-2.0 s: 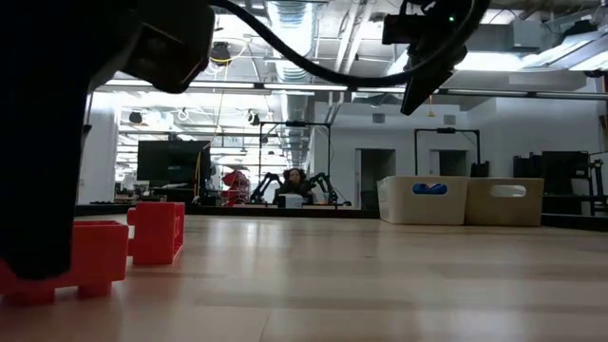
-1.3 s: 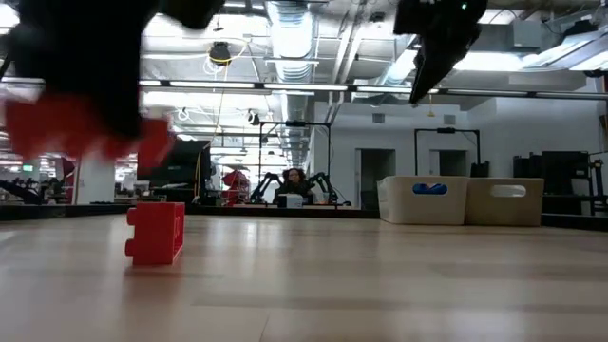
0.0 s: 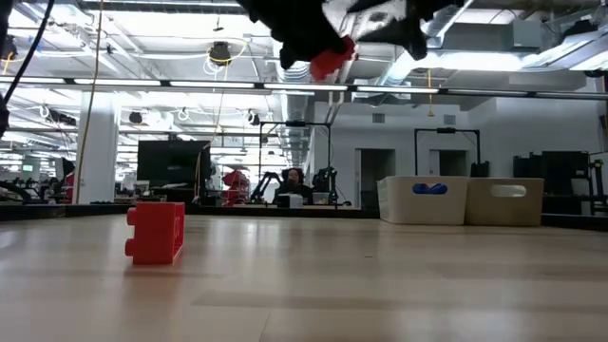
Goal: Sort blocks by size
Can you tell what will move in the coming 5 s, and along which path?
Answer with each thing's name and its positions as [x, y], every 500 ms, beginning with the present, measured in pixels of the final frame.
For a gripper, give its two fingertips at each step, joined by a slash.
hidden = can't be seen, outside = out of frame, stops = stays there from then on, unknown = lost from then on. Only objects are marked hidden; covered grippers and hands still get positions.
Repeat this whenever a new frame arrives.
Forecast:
flat red toy brick: [332, 58] [314, 71] [306, 71] [318, 57] [323, 58] [383, 116] [409, 137] [419, 160] [430, 183] stops
robot's left gripper: [344, 63]/[347, 53] [325, 73]/[325, 71] [314, 72]/[316, 74] [325, 56]/[329, 57] [327, 54]/[333, 53] [306, 83]/[316, 78] [293, 104]/[302, 88] [291, 102]/[304, 82] [226, 106]/[188, 82] [227, 131]/[163, 121] [206, 176]/[134, 174]
robot's right gripper: [348, 9]/[355, 39] [330, 38]/[345, 69] [312, 47]/[327, 73] [311, 47]/[323, 72] [317, 56]/[323, 69] [367, 112]/[374, 118] [399, 138]/[407, 140] [415, 146]/[428, 148] [426, 144]/[434, 148] [486, 145]/[489, 145] [475, 145]/[477, 145]

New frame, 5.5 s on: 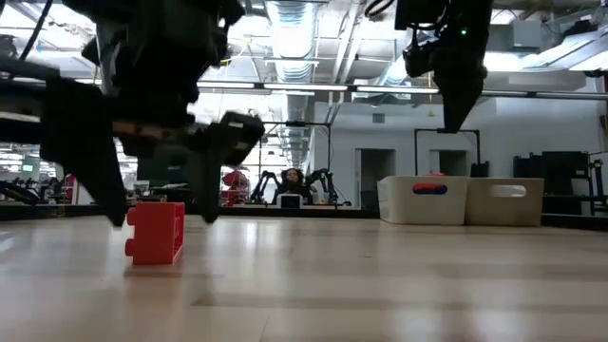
red toy brick: [157, 233] [159, 225] [194, 176] [261, 108] [290, 78] [305, 62] [305, 69] [316, 81] [389, 141] [406, 137] hidden
robot's left gripper: [209, 214]/[131, 215] [173, 233]/[147, 234] [194, 187]/[180, 187] [278, 92]/[277, 89] [315, 52]/[317, 46] [309, 67]/[310, 61] [307, 68]/[307, 61] [295, 90]/[298, 79] [261, 133]/[277, 113] [252, 79]/[265, 60] [223, 87]/[237, 69]
robot's right gripper: [453, 133]/[456, 135] [445, 123]/[452, 126] [410, 100]/[407, 110] [362, 60]/[357, 73] [360, 56]/[353, 75] [323, 72]/[323, 90] [301, 71]/[302, 83] [321, 89]/[320, 96] [398, 148]/[398, 150] [410, 145]/[415, 146] [412, 161]/[417, 162]

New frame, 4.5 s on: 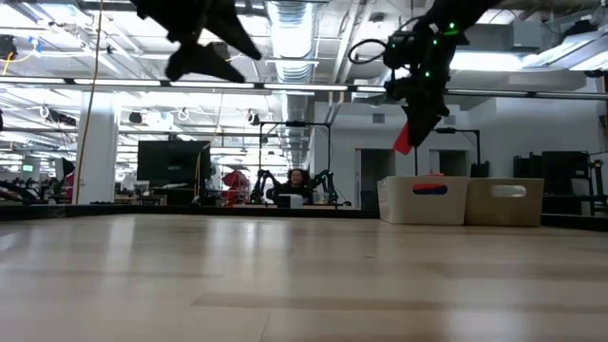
robot's left gripper: [252, 79]/[265, 60] [223, 87]/[237, 69] [221, 83]/[233, 67] [206, 64]/[208, 46] [161, 60]/[160, 41] [160, 93]/[165, 73] [145, 94]/[150, 75] [145, 112]/[149, 101] [149, 124]/[150, 119] [148, 125]/[149, 122] [146, 131]/[147, 129]
robot's right gripper: [410, 145]/[415, 146] [412, 161]/[417, 162] [421, 113]/[425, 118] [402, 50]/[408, 63] [448, 12]/[451, 29] [457, 44]/[456, 58] [472, 46]/[470, 55] [481, 44]/[480, 51] [482, 47]/[480, 54] [470, 73]/[471, 77] [456, 83]/[457, 85]

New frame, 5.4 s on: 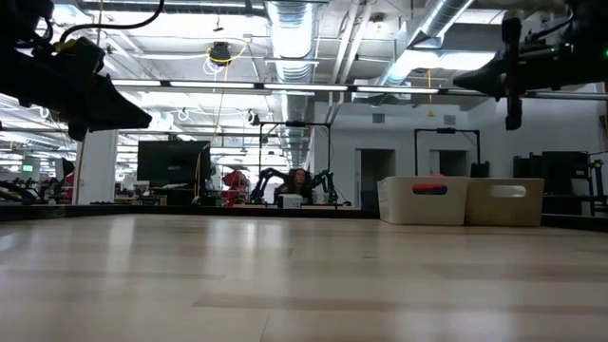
robot's right gripper: [453, 84]/[453, 86] [458, 121]/[459, 122] [492, 177]/[493, 178] stops

